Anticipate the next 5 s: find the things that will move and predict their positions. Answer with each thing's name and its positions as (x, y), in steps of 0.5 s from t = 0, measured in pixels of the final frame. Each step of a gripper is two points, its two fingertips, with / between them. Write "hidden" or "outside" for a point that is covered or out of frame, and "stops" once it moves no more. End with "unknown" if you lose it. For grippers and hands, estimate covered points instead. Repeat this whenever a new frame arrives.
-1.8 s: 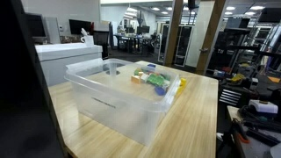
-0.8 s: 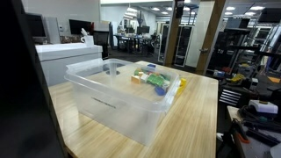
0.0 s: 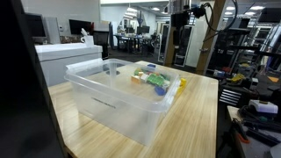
green toy car: (155, 80) (155, 80) (155, 80) (155, 80) (151, 64) (146, 44) (133, 92) (121, 112) stops
gripper: (181, 48)/(177, 53) (176, 61)/(172, 67) (163, 73)/(157, 80) (157, 79)/(150, 86) (156, 65)/(150, 69) (146, 39)/(140, 41) (148, 42)/(142, 45) (159, 40)/(152, 43) (171, 55)/(165, 61) (167, 72)/(160, 79) (163, 77)/(157, 84)

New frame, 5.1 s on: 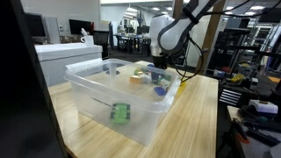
dark teal toy: (162, 78) (160, 79) (160, 79) (160, 79) (159, 79) (158, 80) (156, 79) (153, 75) (151, 57) (143, 37) (122, 98)
gripper: (162, 77)/(157, 83) (156, 65)/(154, 67) (153, 46)/(152, 47) (170, 61)/(165, 65) (168, 72)/(161, 80) (164, 79)/(158, 86) (161, 81)/(158, 85) (160, 80)/(158, 83) (158, 61)/(155, 63) (147, 42)/(145, 44) (147, 43)/(144, 46)

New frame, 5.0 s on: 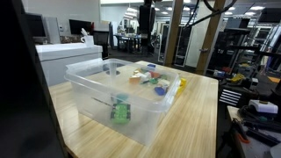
green block: (154, 81) (154, 81) (154, 81) (154, 81) (154, 81) (153, 82) (153, 80) (151, 69) (141, 44) (135, 65) (129, 87)
green marker: (150, 81) (150, 81) (150, 81) (150, 81) (150, 81) (150, 82) (149, 80) (148, 69) (140, 41) (137, 70) (134, 99)
gripper: (147, 43)/(144, 46) (160, 43)/(155, 48) (171, 58)/(167, 64) (165, 73)/(161, 80) (159, 77)/(155, 85) (155, 80)/(151, 87) (152, 80)/(150, 84) (152, 70)/(149, 72) (138, 45)/(135, 46) (132, 40)/(128, 42) (140, 38)/(133, 42)

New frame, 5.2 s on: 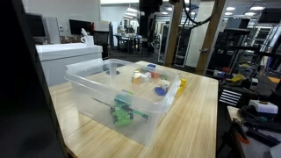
gripper: (150, 42)/(145, 47) (162, 55)/(157, 61) (165, 73)/(160, 81) (171, 76)/(165, 83) (174, 78)/(168, 85) (170, 75)/(163, 82) (173, 81)/(166, 89) (163, 70)/(153, 75) (168, 74)/(159, 80) (168, 79)/(160, 86) (169, 84)/(161, 91)

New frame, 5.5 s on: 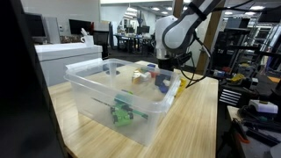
green block: (126, 96) (126, 96) (128, 99) (130, 104) stops
cream white toy: (166, 83) (163, 73) (143, 75) (123, 87) (119, 88) stops
wooden block: (173, 87) (173, 87) (173, 87) (173, 87) (173, 87) (173, 87) (173, 87) (173, 87) (173, 87) (173, 87) (176, 82)
gripper: (169, 85)/(163, 90) (163, 75)/(160, 78) (146, 44)/(142, 45) (142, 42)/(139, 43) (157, 42)/(152, 46) (176, 50)/(172, 57) (181, 64)/(177, 71) (176, 69)/(171, 77) (172, 72)/(167, 80) (172, 76)/(167, 84) (177, 79)/(173, 84)

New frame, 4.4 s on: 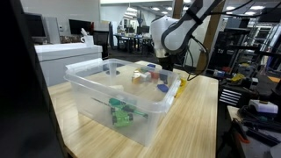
wooden block: (173, 87) (175, 84) (174, 72) (149, 52) (143, 61) (145, 96) stops
gripper: (172, 75)/(166, 84) (175, 78)/(171, 85) (174, 71)/(171, 76) (147, 50)/(141, 53) (139, 46)/(132, 49) (154, 48)/(145, 52) (166, 54)/(159, 59) (167, 55)/(159, 59) (151, 40)/(140, 40) (163, 47)/(154, 49) (179, 64)/(171, 69)

